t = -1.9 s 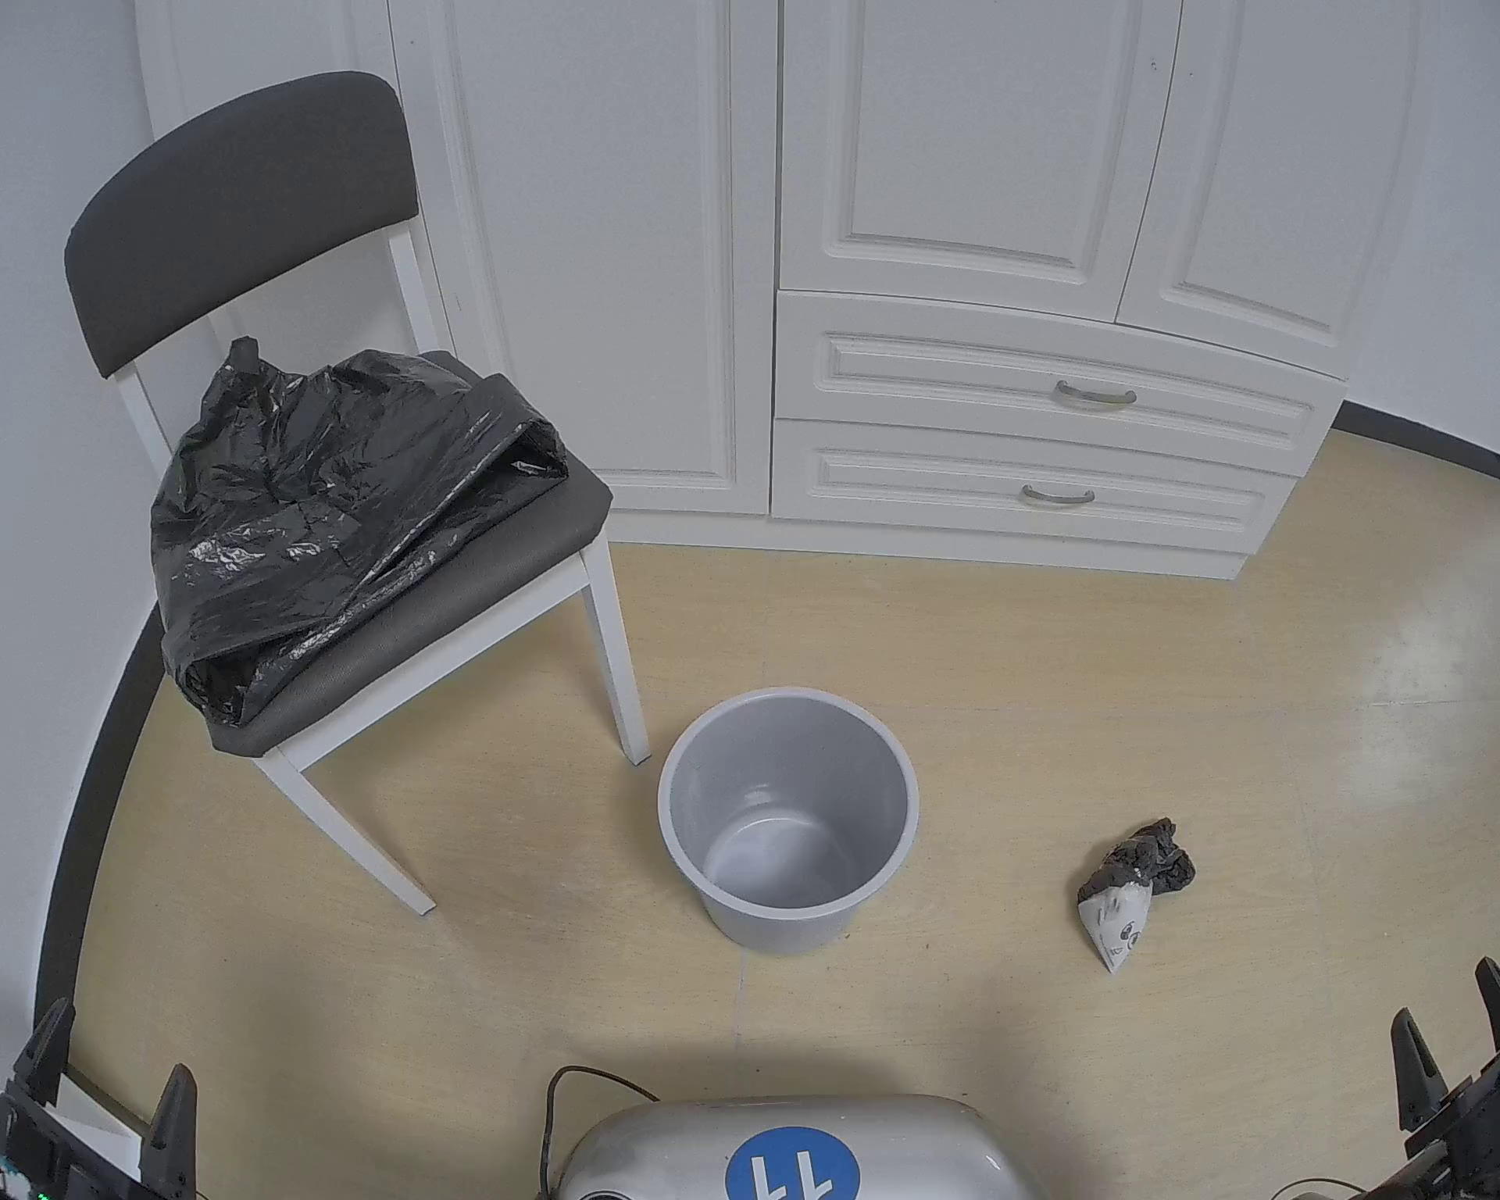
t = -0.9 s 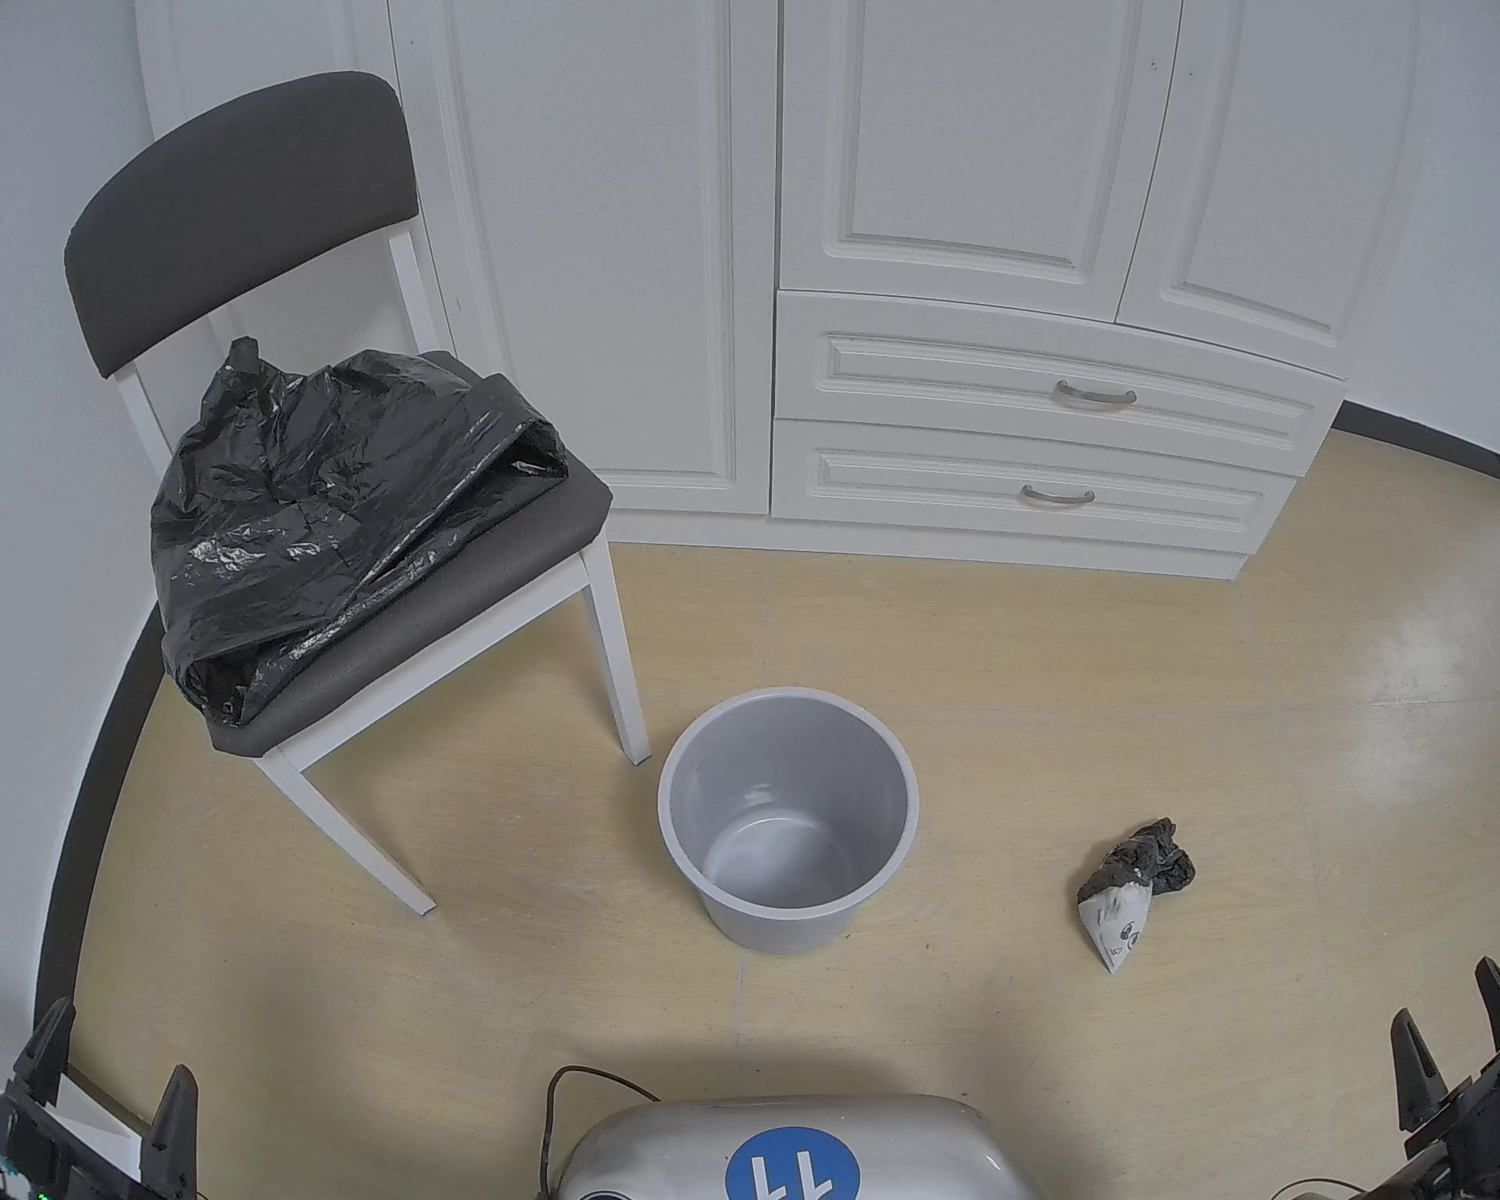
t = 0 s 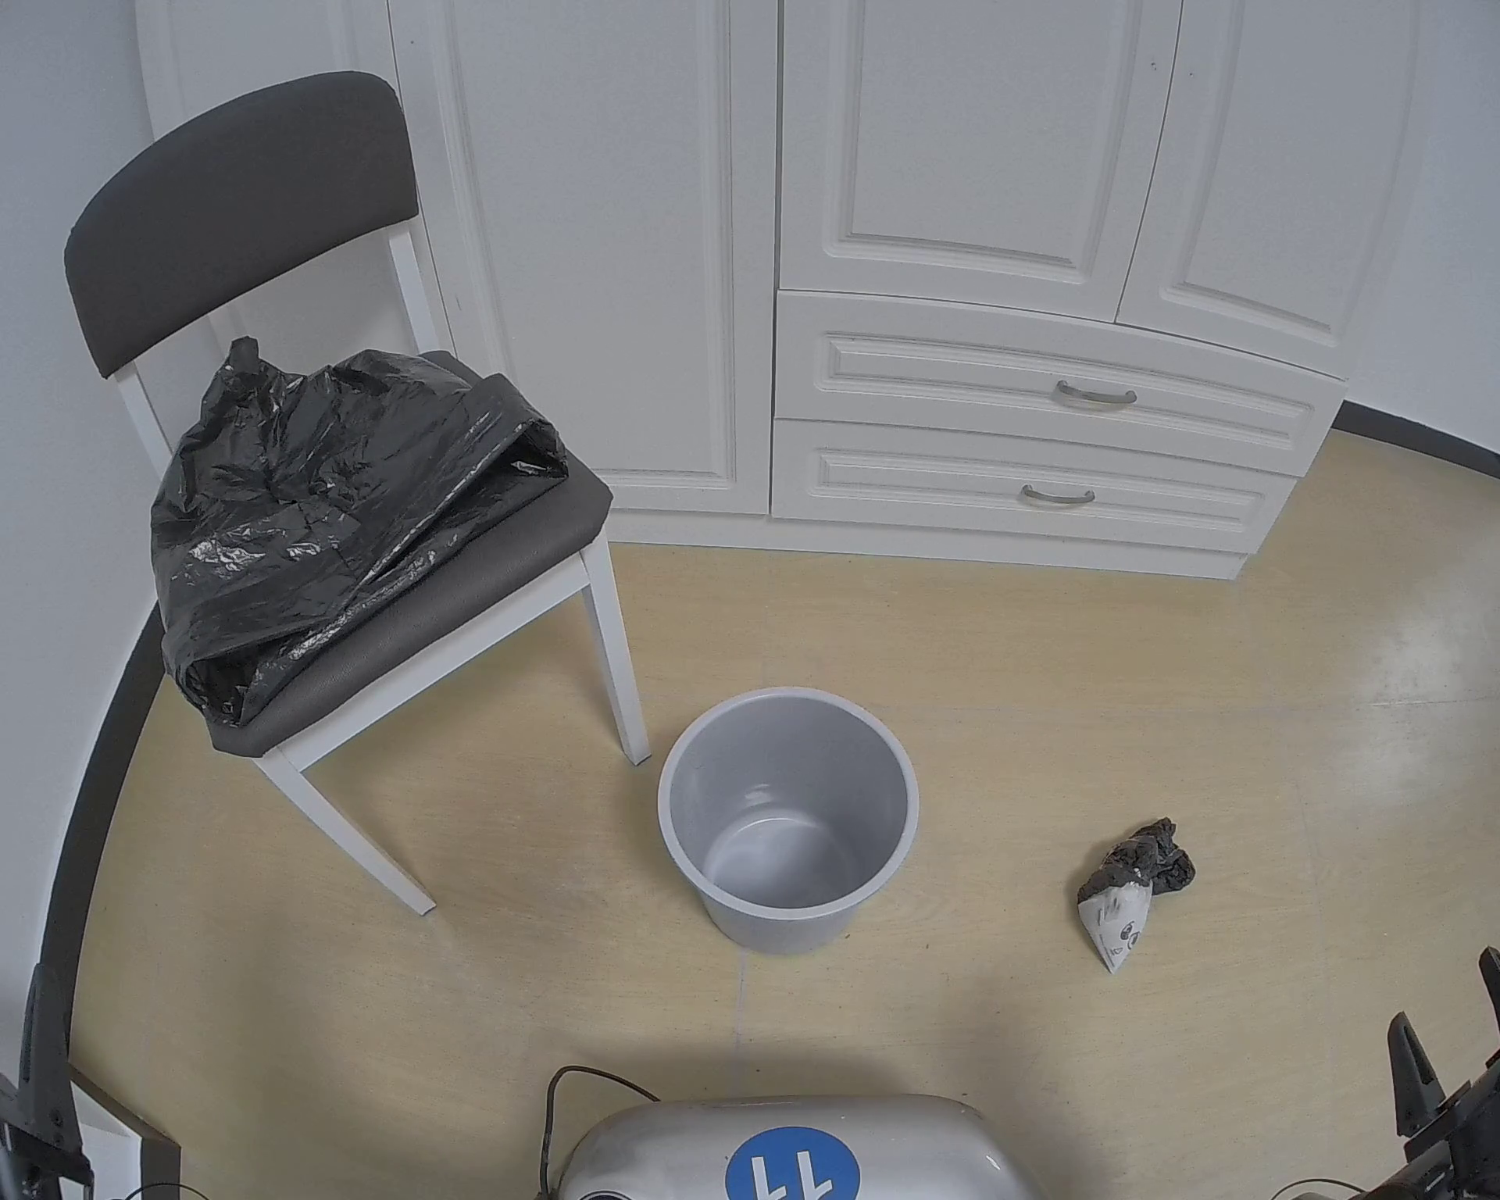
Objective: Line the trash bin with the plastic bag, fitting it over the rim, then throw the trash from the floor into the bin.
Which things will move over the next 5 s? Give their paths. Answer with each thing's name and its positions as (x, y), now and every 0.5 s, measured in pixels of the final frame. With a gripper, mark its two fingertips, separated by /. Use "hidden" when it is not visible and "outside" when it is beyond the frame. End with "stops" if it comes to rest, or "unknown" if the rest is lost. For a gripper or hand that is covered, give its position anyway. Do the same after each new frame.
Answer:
black plastic bag: (335, 511) (335, 511) (335, 511) (335, 511) (335, 511) (335, 508) (330, 505) (336, 517) (362, 557) (426, 604) (479, 614)
robot's left gripper: outside/(45, 968) outside/(92, 976) (64, 742)/(184, 802) (104, 692)/(218, 754) (104, 617)/(200, 672) (113, 608)/(206, 656) (152, 623)/(158, 626) (173, 536)/(179, 539) (189, 446)/(196, 447) (259, 372)/(265, 371) (313, 253)/(321, 248)
robot's right gripper: (1400, 1017)/(1483, 956) (1451, 912)/outside (1418, 720)/(1489, 705) (1335, 683)/(1412, 684) (1325, 690)/(1404, 688) (1333, 680)/(1410, 680) (1346, 671)/(1421, 672) (1360, 659)/(1435, 654) (1411, 638)/(1478, 628) (1264, 738)/(1341, 718) (1057, 809)/(1171, 770)

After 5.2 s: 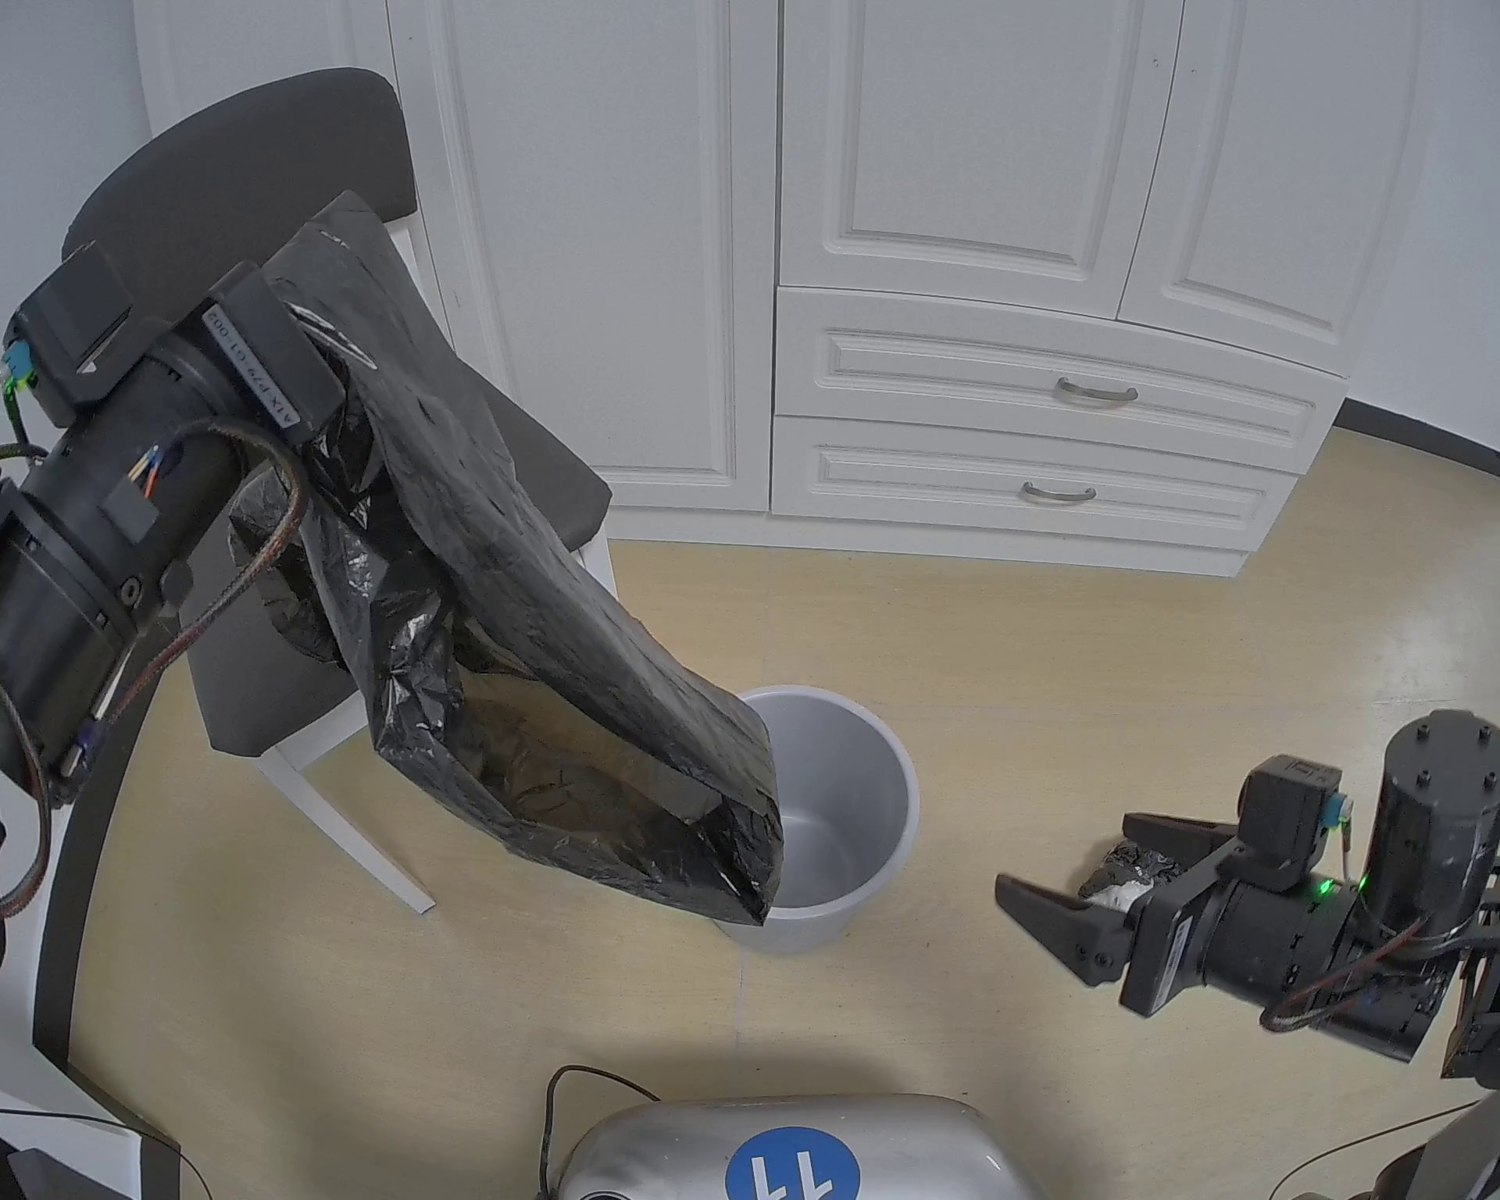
black plastic bag: (492, 609) (516, 605) (550, 617) (585, 625) (606, 603) (614, 558) (571, 507) (555, 491) (553, 491) (558, 497) (562, 516)
robot's left gripper: (348, 253)/(355, 247) (379, 241)/(387, 236) (428, 247)/(438, 241) (457, 233)/(467, 227) (488, 235)/(499, 228) (467, 213)/(478, 206) (351, 169)/(360, 161) (316, 150)/(325, 141) (317, 149)/(326, 140) (354, 154)/(364, 145) (376, 160)/(386, 152)
robot's right gripper: (1007, 881)/(1128, 823) (863, 940)/(996, 890) (819, 952)/(955, 908) (809, 978)/(945, 928) (803, 883)/(946, 857) (856, 652)/(990, 693) (913, 634)/(1032, 675) (892, 667)/(976, 738) (900, 648)/(982, 723) (889, 631)/(967, 707) (868, 665)/(951, 733)

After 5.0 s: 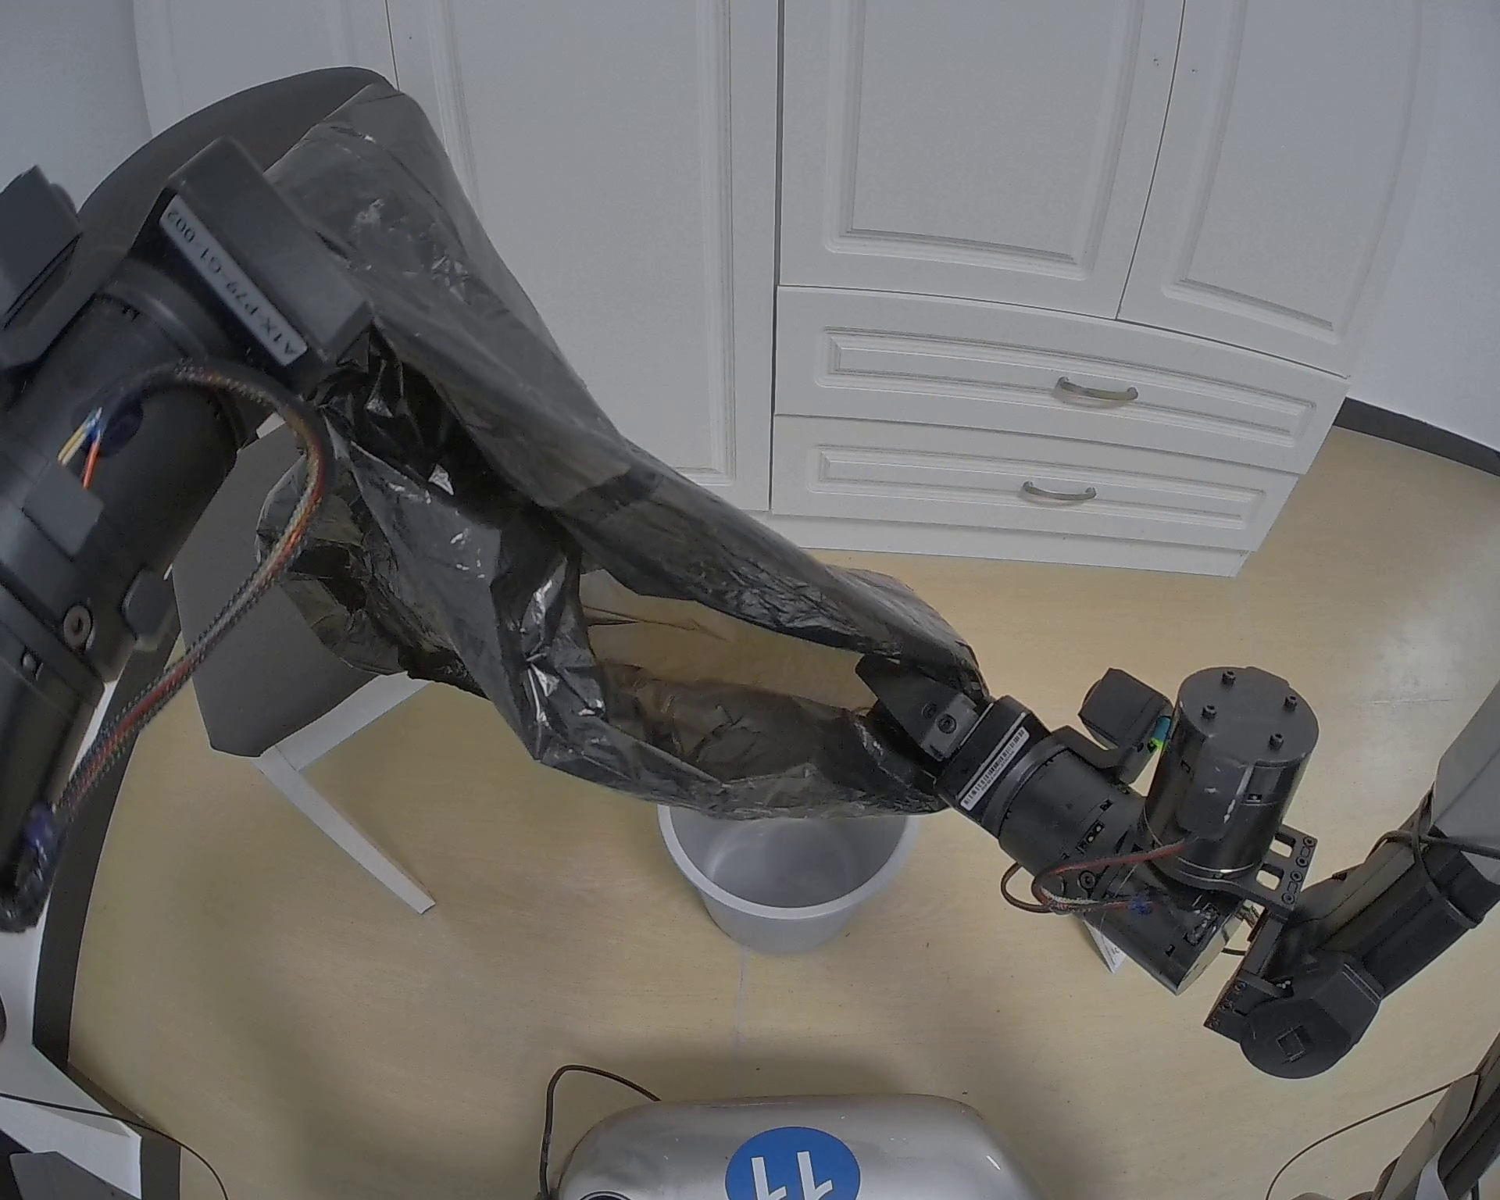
black plastic bag: (562, 516) (586, 525) (693, 615) (771, 647) (841, 664) (844, 698) (834, 765) (823, 759) (811, 734) (803, 720) (818, 729)
robot's left gripper: (376, 160)/(386, 152) (388, 175)/(398, 166) (473, 292)/(484, 287) (590, 490)/(601, 490) (559, 566)/(569, 566) (547, 570)/(557, 572) (524, 571)/(534, 573) (440, 564)/(449, 566) (431, 553)/(440, 555) (419, 545)/(428, 546) (501, 527)/(511, 528)
robot's right gripper: (868, 665)/(951, 733) (917, 684)/(936, 699) (973, 653)/(978, 656) (1068, 556)/(1072, 560) (1130, 501)/(1134, 505) (1118, 547)/(1124, 548) (1167, 712)/(1173, 709) (1195, 727)/(1201, 723) (1189, 731)/(1195, 727) (1200, 724)/(1206, 720) (1168, 684)/(1174, 680)

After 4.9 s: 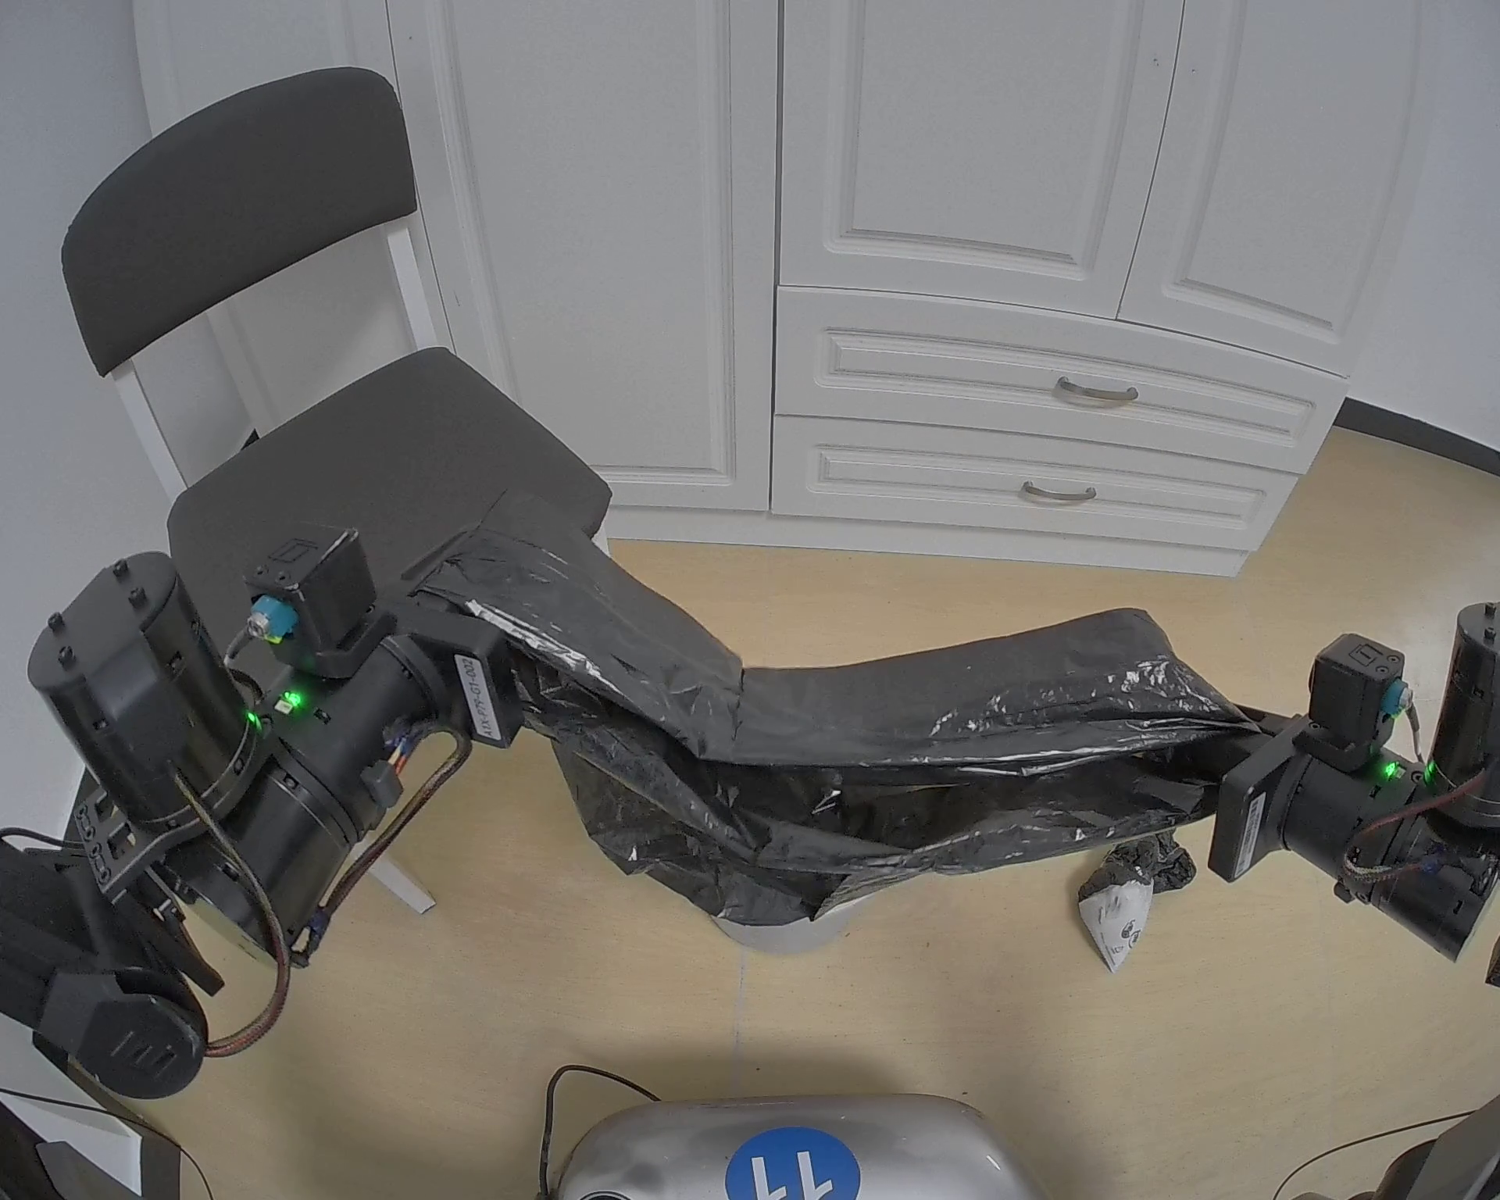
black plastic bag: (809, 738) (855, 694) (839, 714) (822, 734) (816, 762) (821, 792) (825, 816) (820, 802) (811, 795) (776, 780) (804, 792)
robot's left gripper: (483, 535)/(492, 537) (605, 517)/(616, 519) (806, 591)/(818, 593) (845, 627)/(857, 630) (910, 702)/(920, 704) (917, 738)/(926, 739) (863, 713)/(871, 714) (818, 690)/(825, 689) (769, 679)/(775, 678) (708, 636)/(714, 634) (745, 645)/(751, 643)
robot's right gripper: (1177, 708)/(1183, 705) (1111, 565)/(1117, 564) (925, 679)/(932, 676) (903, 711)/(910, 708) (943, 713)/(950, 711) (950, 737)/(956, 735) (923, 729)/(929, 729) (891, 713)/(895, 714) (895, 697)/(900, 700) (831, 687)/(835, 690) (881, 702)/(885, 704)

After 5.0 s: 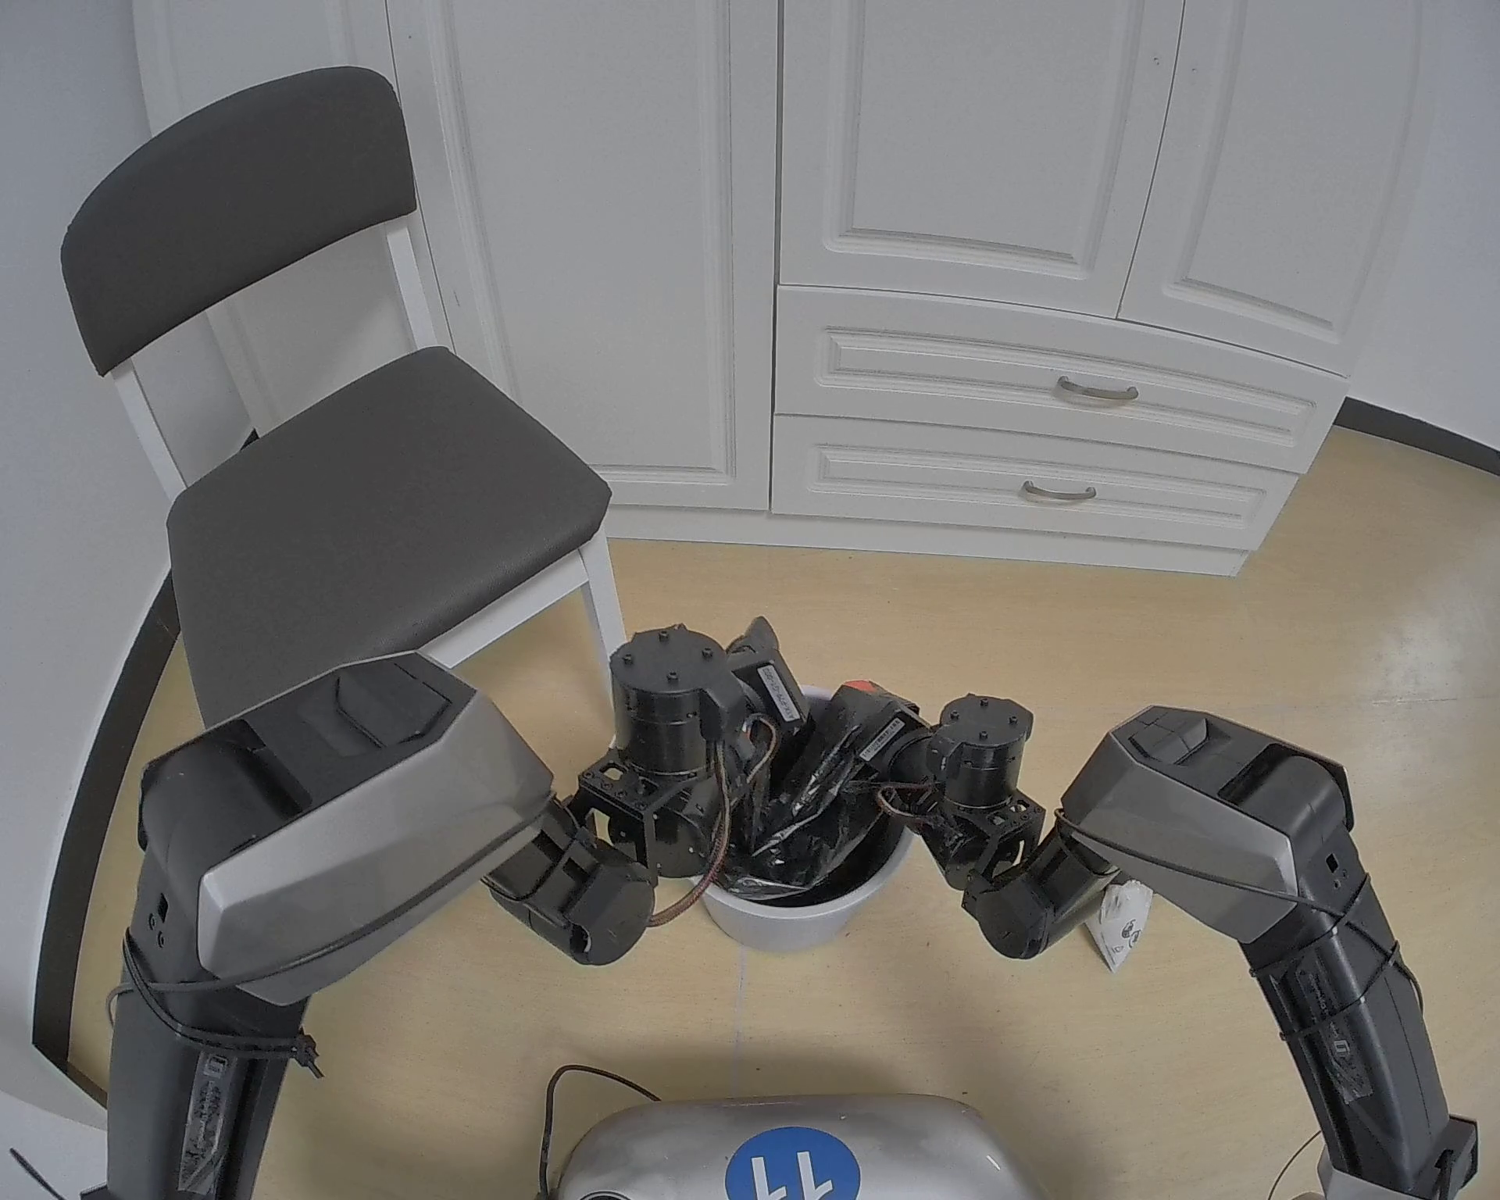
black plastic bag: (804, 792) (811, 802) (809, 798) (812, 831) (808, 862) (805, 872) (807, 867) (807, 860) (805, 858) (812, 848) (800, 865)
robot's left gripper: (745, 645)/(751, 643) (665, 681)/(671, 681) (593, 728)/(599, 728) (593, 779)/(599, 780) (595, 825)/(601, 827) (594, 833)/(600, 836) (617, 838)/(623, 840) (618, 817)/(624, 818) (620, 820)/(626, 821) (597, 810)/(603, 811) (583, 829)/(589, 830)
robot's right gripper: (881, 702)/(885, 704) (950, 724)/(955, 725) (1023, 767)/(1028, 767) (1031, 828)/(1035, 827) (1030, 863)/(1035, 861) (1038, 876)/(1043, 874) (1011, 878)/(1016, 876) (1007, 845)/(1013, 844) (960, 874)/(1041, 848) (1032, 863)/(1086, 844) (1044, 858)/(1095, 839)

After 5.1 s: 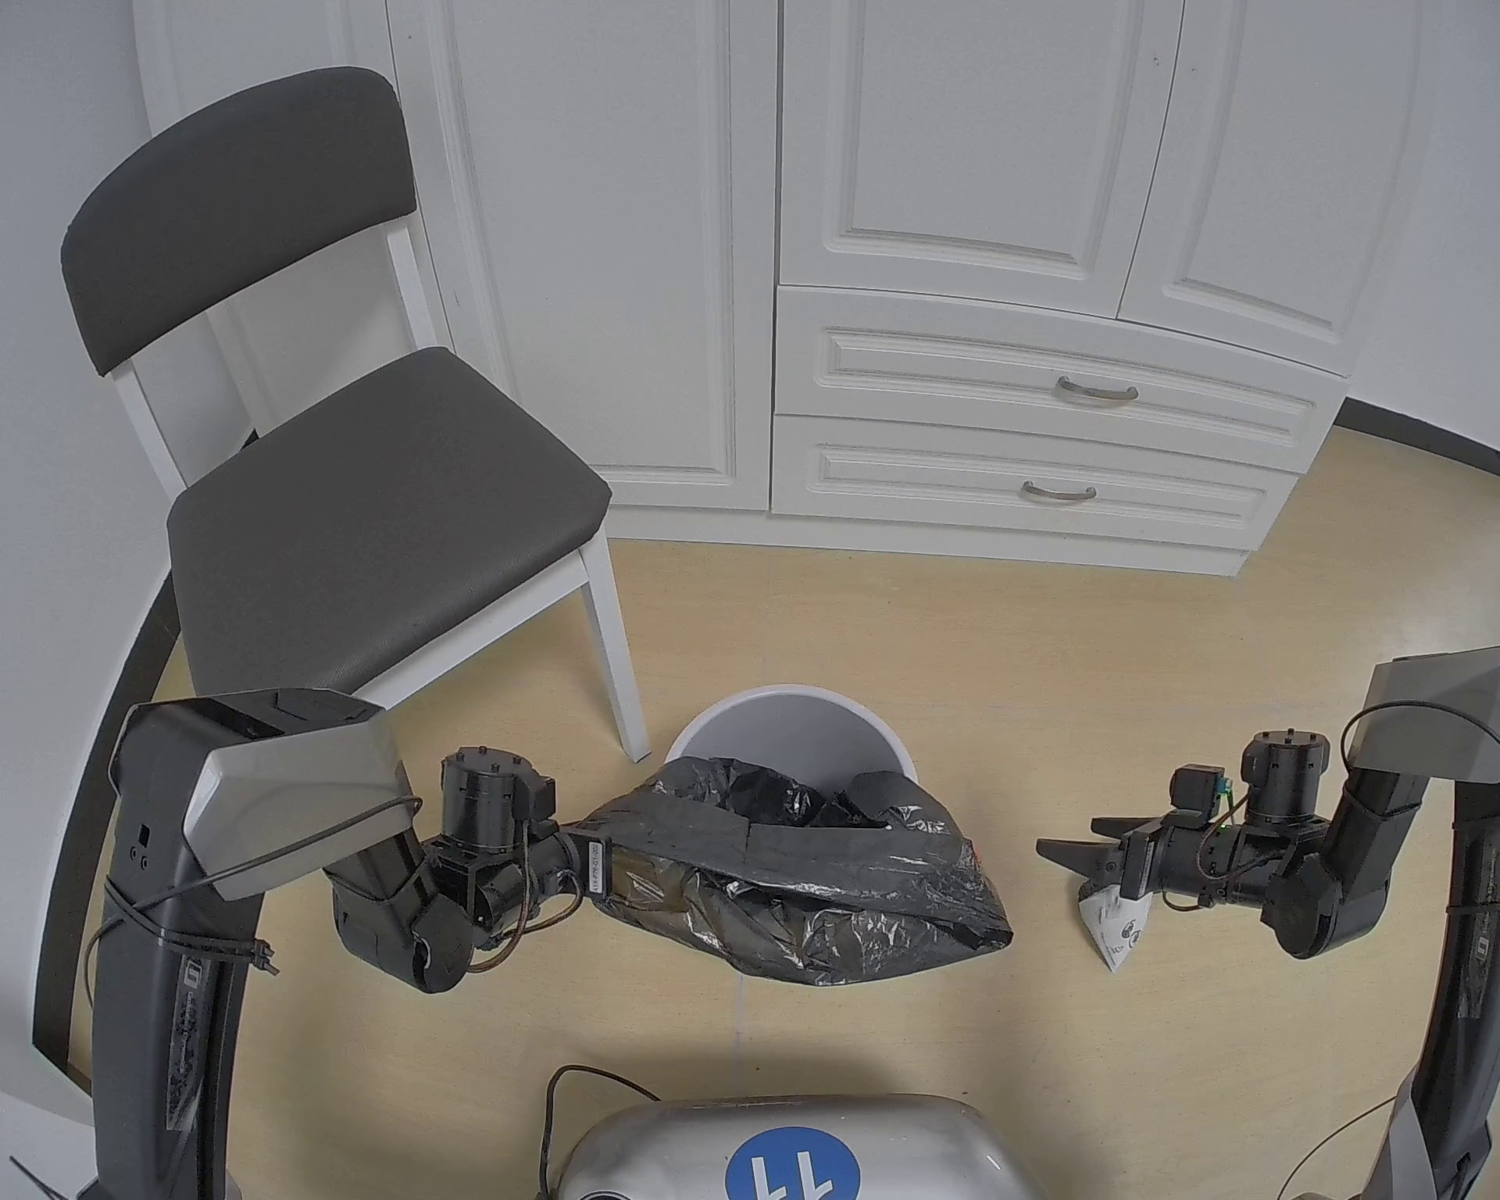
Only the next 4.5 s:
black plastic bag: (797, 870) (802, 860) (794, 854) (792, 843) (792, 830) (792, 818) (798, 775) (802, 759) (797, 774) (798, 788)
robot's left gripper: (587, 825)/(593, 826) (616, 767)/(622, 768) (601, 742)/(645, 742) (571, 734)/(677, 734) (571, 736)/(677, 736) (570, 734)/(676, 734) (568, 727)/(674, 727) (567, 720)/(675, 720) (570, 723)/(678, 724) (574, 725)/(683, 730)
robot's right gripper: (1041, 848)/(1093, 827) (951, 826)/(1043, 796) (805, 878)/(913, 832) (797, 935)/(900, 878) (819, 857)/(863, 840) (858, 726)/(863, 725) (855, 609)/(860, 609) (846, 591)/(905, 588) (790, 645)/(892, 632) (854, 756)/(964, 745)

